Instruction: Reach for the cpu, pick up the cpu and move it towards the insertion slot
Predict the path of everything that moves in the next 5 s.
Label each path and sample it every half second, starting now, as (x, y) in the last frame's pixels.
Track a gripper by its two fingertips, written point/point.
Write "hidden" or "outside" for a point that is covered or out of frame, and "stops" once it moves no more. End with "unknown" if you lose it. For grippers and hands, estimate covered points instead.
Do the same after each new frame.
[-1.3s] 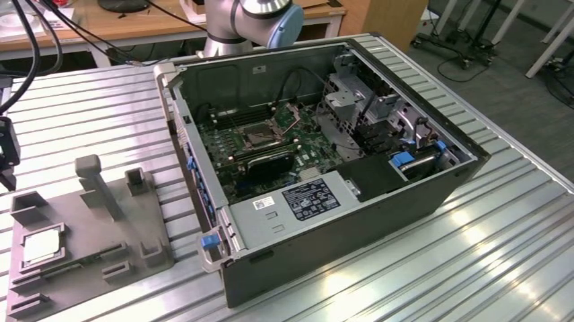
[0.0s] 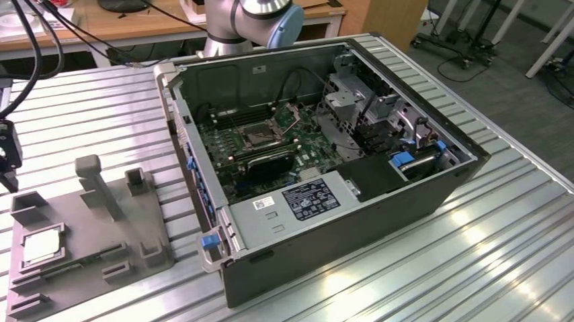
gripper: (16, 187)/outside (17, 188)/outside (18, 189)/outside (19, 190)/outside (20, 191)/outside (21, 192)/outside (22, 196)/outside (22, 199)/outside (23, 201)/outside (23, 204)/outside (24, 209)/outside

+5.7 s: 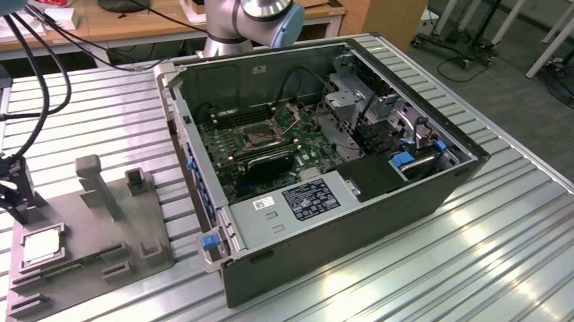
gripper: (27, 219)/outside (31, 222)/outside (38, 224)/outside (43, 227)/outside (45, 227)/outside (49, 226)/outside (52, 227)/outside (56, 230)/(4, 246) (61, 233)/(10, 248) (64, 234)/(14, 249) (66, 236)/(16, 251)

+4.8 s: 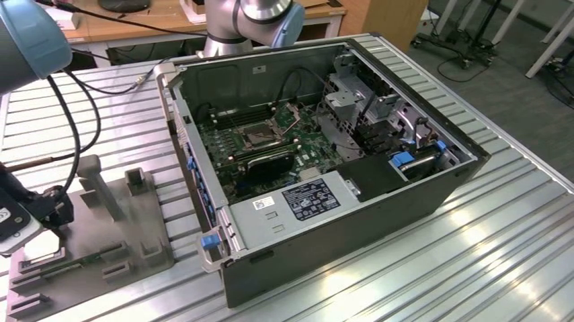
gripper: (65, 235)/(15, 250) (67, 237)/(18, 252) (69, 238)/(20, 253) (69, 239)/(21, 253) (67, 240)/(24, 253) (67, 240)/(25, 253) (67, 240)/(25, 253) (67, 240)/(26, 253) stops

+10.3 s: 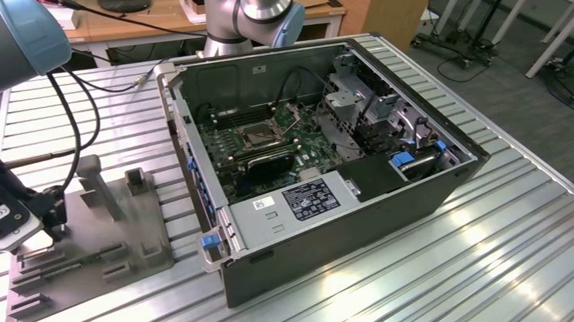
silver square CPU: (35, 238) (35, 237) (34, 236) (33, 236) (32, 235) (31, 234) (30, 233) (29, 231) (28, 230) stops
gripper: (58, 236)/(23, 247) (58, 236)/(23, 247) (57, 235)/(22, 246) (57, 234)/(21, 245) (56, 234)/(20, 244) (55, 233)/(19, 244) (54, 232)/(18, 242) (53, 230)/(16, 241) (52, 229)/(15, 240) stops

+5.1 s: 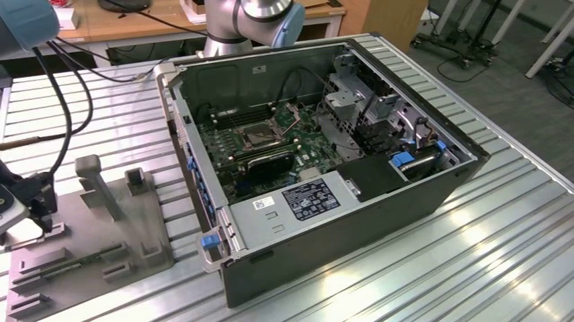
silver square CPU: (24, 227) (23, 226) (21, 225) (20, 224) (19, 223) (18, 221) (16, 220) (14, 218) (12, 216) stops
gripper: (49, 227)/(12, 238) (48, 226)/(10, 237) (46, 224)/(9, 235) (45, 223)/(7, 235) (44, 222)/(6, 234) (43, 221)/(5, 232) (42, 220)/(3, 231) (40, 218)/(1, 230) (38, 216)/outside stops

